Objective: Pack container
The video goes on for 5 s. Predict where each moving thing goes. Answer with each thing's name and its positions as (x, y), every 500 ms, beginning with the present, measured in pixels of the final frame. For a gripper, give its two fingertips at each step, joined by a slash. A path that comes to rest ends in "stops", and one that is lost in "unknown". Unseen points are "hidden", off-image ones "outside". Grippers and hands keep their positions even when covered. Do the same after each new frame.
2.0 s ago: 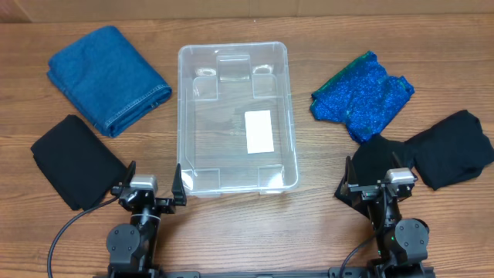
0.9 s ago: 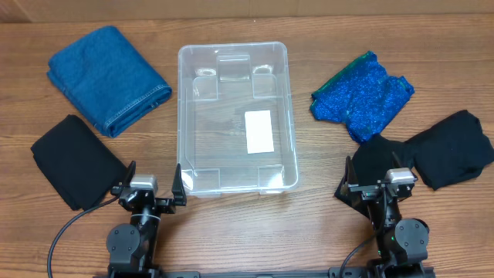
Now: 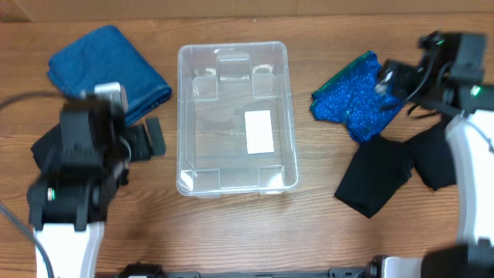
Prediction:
blue sequined cloth: (362, 97) (362, 97) (356, 93) (269, 48) (223, 117) (243, 112) stops
folded black cloth: (374, 175) (374, 175) (374, 175) (374, 175) (374, 175) (374, 175) (374, 175) (371, 174) (333, 140) (279, 106) (247, 158)
robot's left gripper: (108, 132)/(156, 123) (111, 126)/(158, 117) (112, 127)/(159, 119) (85, 142)/(128, 120) (85, 145)/(128, 122) stops
robot's right gripper: (382, 75)/(422, 85) (379, 103)/(404, 120) (378, 106)/(379, 107) (292, 45)/(293, 45) (230, 108)/(232, 106) (275, 53)/(318, 42) (425, 123)/(466, 151) (377, 164)/(402, 189) (381, 152)/(382, 153) (263, 123)/(263, 122) (254, 132)/(278, 101)

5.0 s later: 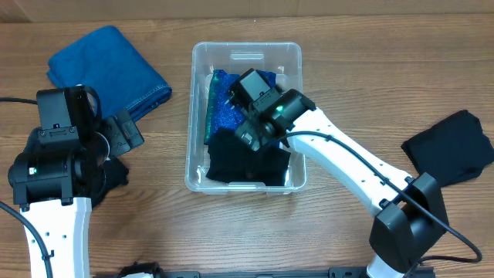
folded black cloth: (450, 149) (450, 149) (450, 149) (442, 144) (299, 122) (260, 134) (247, 155) stops
robot's right gripper: (254, 132)/(278, 101) (444, 70)/(486, 97) (466, 149)/(482, 183) (446, 154)/(446, 155) (308, 89)/(309, 88) (254, 162)/(254, 161) (252, 154)/(270, 121) (290, 113)/(326, 90) (250, 142)/(250, 142) (247, 163)/(249, 161) (304, 91)/(347, 74)

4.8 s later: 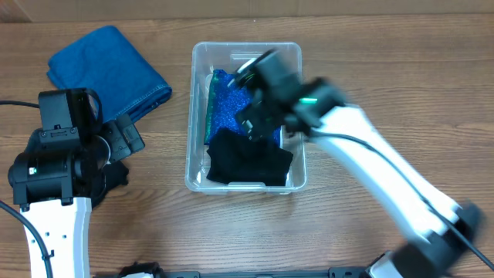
clear plastic container: (246, 117) (246, 117) (246, 117) (246, 117) (246, 117) (246, 117) (246, 117) (246, 117) (246, 117) (235, 117) (232, 117)
blue sequined cloth: (243, 112) (243, 112) (243, 112) (243, 112) (243, 112) (243, 112) (243, 112) (243, 112) (243, 112) (231, 111) (228, 111)
folded black cloth: (249, 159) (249, 159) (249, 159) (249, 159) (249, 159) (249, 159) (249, 159) (249, 159) (249, 159) (238, 158) (235, 158)
folded black cloth: (249, 157) (249, 157) (249, 157) (249, 157) (249, 157) (249, 157) (249, 157) (249, 157) (249, 157) (238, 156) (235, 156)
folded black cloth: (79, 162) (79, 162) (79, 162) (79, 162) (114, 106) (189, 63) (261, 85) (263, 97) (264, 101) (252, 101) (249, 100)
robot's left gripper: (87, 153)/(130, 131) (30, 182)/(60, 143) (35, 201)/(53, 164) (68, 182)/(77, 164) (68, 134)/(69, 133) (191, 70)/(193, 69) (262, 85)/(264, 85) (267, 96)/(269, 96) (248, 102)/(279, 92) (180, 88)/(215, 77) (66, 99)/(103, 76)
robot's right gripper: (247, 123)/(275, 98) (351, 84)/(395, 85) (349, 84)/(391, 86) stops

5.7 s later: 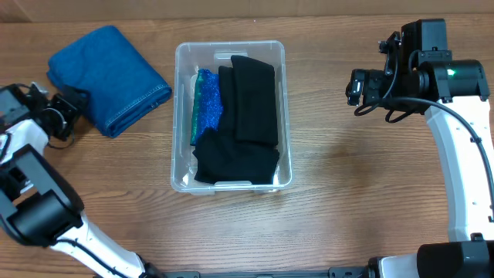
folded blue jeans: (109, 80) (113, 77) (132, 81) (230, 84) (252, 90) (258, 93) (253, 94) (241, 104) (231, 112) stops
robot's left gripper: (75, 117)/(89, 91) (106, 93)/(106, 92) (98, 54)/(99, 53) (242, 81)/(244, 81) (264, 82)/(265, 83) (272, 70)/(273, 72) (228, 77)/(255, 92) (189, 73)/(228, 82) (220, 68)/(220, 68) (221, 123)/(221, 123) (120, 74)/(165, 64)
robot's right gripper: (350, 94)/(391, 96) (350, 96)/(392, 98) (350, 97)/(392, 99) (350, 98)/(392, 100) (350, 98)/(392, 100) (350, 98)/(392, 100) (350, 99)/(392, 101) (350, 98)/(392, 100) (350, 98)/(392, 100) (350, 98)/(392, 100) (312, 79)/(352, 66)

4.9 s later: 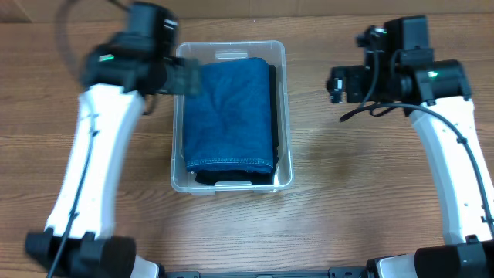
robot's left gripper: (145, 77)/(190, 73) (96, 89)/(142, 74) (83, 182)/(133, 167) (93, 218)/(141, 202) (93, 218)/(142, 202) (93, 218)/(142, 203) (93, 218)/(142, 203) (93, 204)/(142, 192) (116, 161)/(160, 158) (124, 166)/(165, 163) (124, 166)/(165, 163)
robot's right gripper: (325, 86)/(366, 78) (313, 84)/(353, 71) (351, 156)/(399, 143) (352, 192)/(397, 179) (366, 180)/(415, 172) (345, 160)/(387, 153) stops

